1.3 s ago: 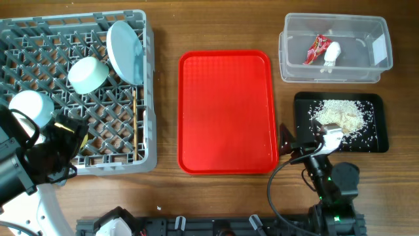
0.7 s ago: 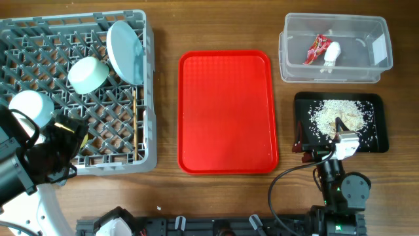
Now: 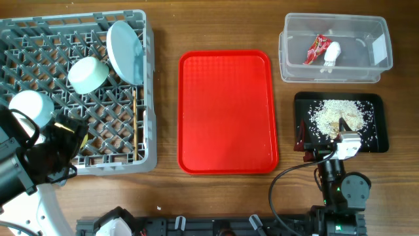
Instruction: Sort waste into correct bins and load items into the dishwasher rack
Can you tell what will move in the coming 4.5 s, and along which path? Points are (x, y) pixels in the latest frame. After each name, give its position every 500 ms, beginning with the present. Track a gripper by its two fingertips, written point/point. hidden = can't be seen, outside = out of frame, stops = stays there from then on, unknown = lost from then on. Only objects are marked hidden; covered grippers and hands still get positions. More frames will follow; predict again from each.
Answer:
robot's left gripper: (68, 159)/(84, 124) (68, 159)/(84, 124) (98, 139)/(125, 120) (115, 133)/(144, 125) (123, 125)/(154, 127) (123, 120)/(155, 127) (107, 126)/(140, 123) stops

